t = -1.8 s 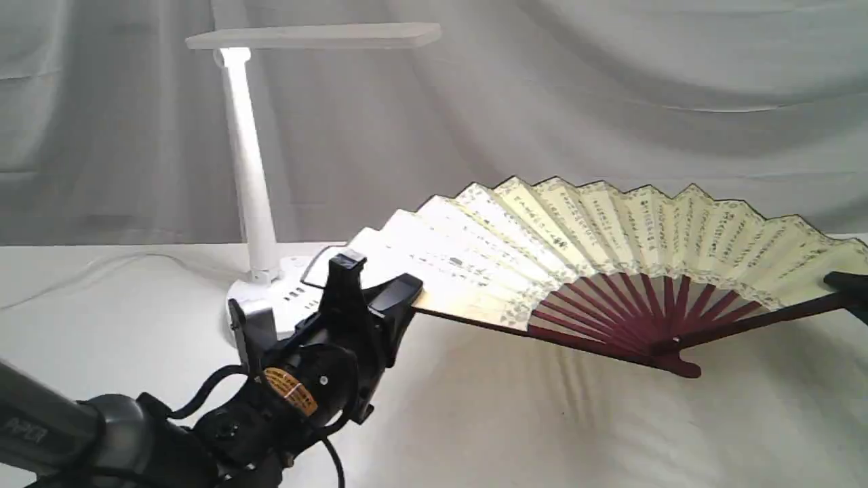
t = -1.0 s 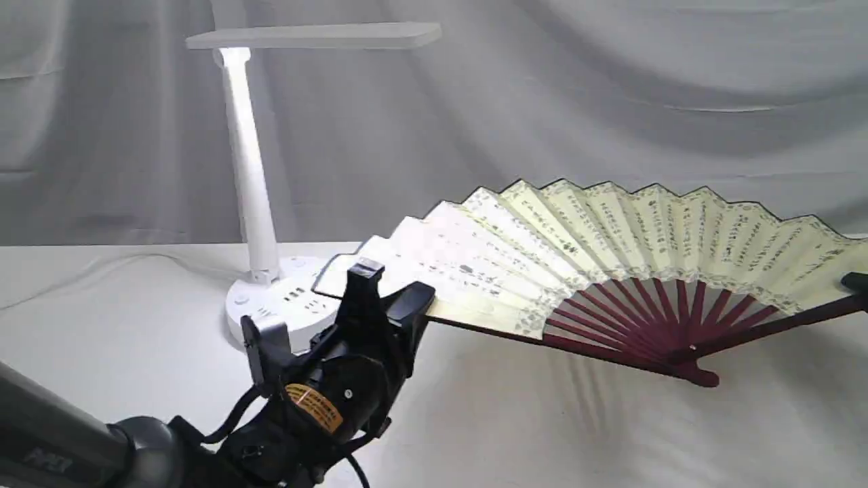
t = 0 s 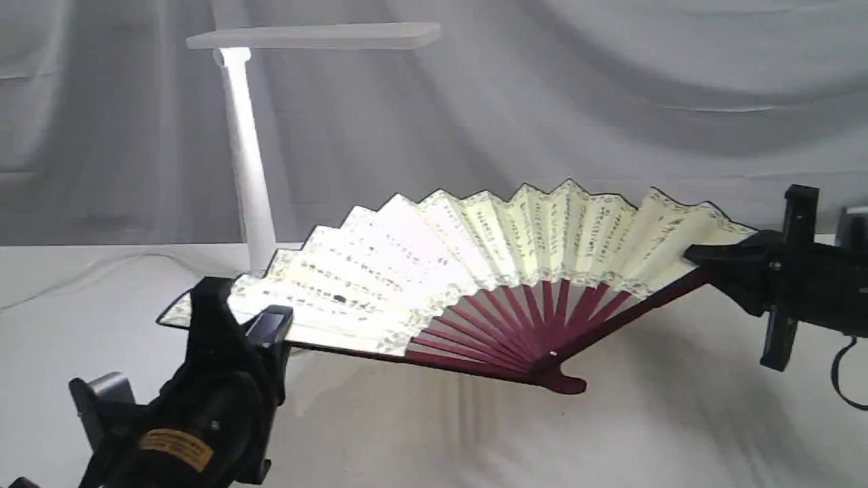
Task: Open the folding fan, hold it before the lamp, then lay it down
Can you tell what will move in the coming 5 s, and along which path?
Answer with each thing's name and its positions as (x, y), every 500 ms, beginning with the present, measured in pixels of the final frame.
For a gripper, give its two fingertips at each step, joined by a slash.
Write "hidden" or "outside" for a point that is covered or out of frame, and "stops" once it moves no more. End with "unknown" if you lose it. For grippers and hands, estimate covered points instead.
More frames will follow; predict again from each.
paper folding fan: (475, 281) (418, 256) (367, 226) (342, 187) (328, 184) (332, 176) (332, 176) (332, 176) (332, 176) (346, 194) (410, 226)
robot's left gripper: (285, 317)/(285, 315) (193, 328)/(193, 326) (121, 278)/(119, 274) (80, 244)/(77, 241) (67, 259)/(64, 256) (75, 236)/(73, 232) (76, 235)/(74, 232) (76, 235)/(74, 232) (77, 235)/(74, 232) (99, 259)/(96, 256) (146, 302)/(144, 298)
robot's right gripper: (683, 259)/(683, 263) (627, 220)/(627, 225) (599, 185)/(599, 190) (598, 133)/(598, 140) (596, 134)/(596, 140) (597, 136)/(598, 142) (598, 136)/(598, 143) (598, 136)/(598, 143) (598, 136)/(598, 143) (597, 143)/(598, 149) (597, 186)/(597, 192)

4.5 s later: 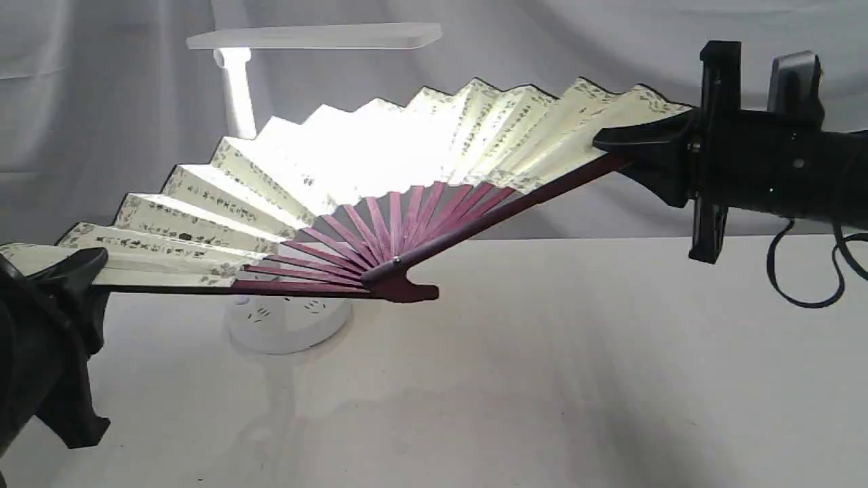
paper folding fan: (346, 194) (410, 226) (474, 259) (538, 291) (569, 303) (587, 317) (598, 329) (591, 350) (586, 361) (591, 373) (597, 377)
robot's left gripper: (99, 259)/(96, 256) (146, 302)/(144, 298) (235, 302)/(234, 299) (336, 311)/(336, 308) (359, 329)/(359, 326) (381, 323)/(380, 320) (390, 345)/(390, 343) (389, 356)/(389, 354) (378, 382)/(376, 361) (381, 424)/(375, 354) (366, 406)/(368, 333)
robot's right gripper: (597, 143)/(598, 149) (597, 186)/(597, 192) (645, 199)/(646, 205) (736, 254)/(737, 260) (797, 276)/(798, 282) (818, 299)/(818, 306) (827, 312)/(828, 318) (805, 346)/(807, 353) (798, 351)/(807, 384) (793, 366)/(813, 423) (805, 374)/(830, 429)

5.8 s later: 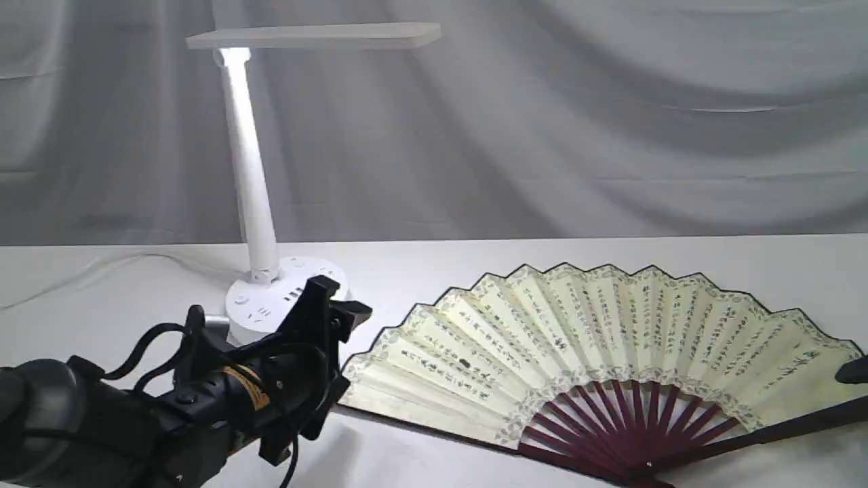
robot's left gripper: (352, 375)/(371, 309) (297, 398)/(341, 336) (178, 396)/(258, 358) (135, 476)/(229, 465) (42, 465)/(44, 465) outside outside outside outside outside outside
robot's right gripper: (833, 374)/outside (837, 337)/outside (772, 378)/(832, 412) (765, 400)/(811, 415) (755, 417)/(783, 419) (819, 400)/(833, 402) (835, 409)/(836, 409) (824, 414)/(824, 414) outside outside outside

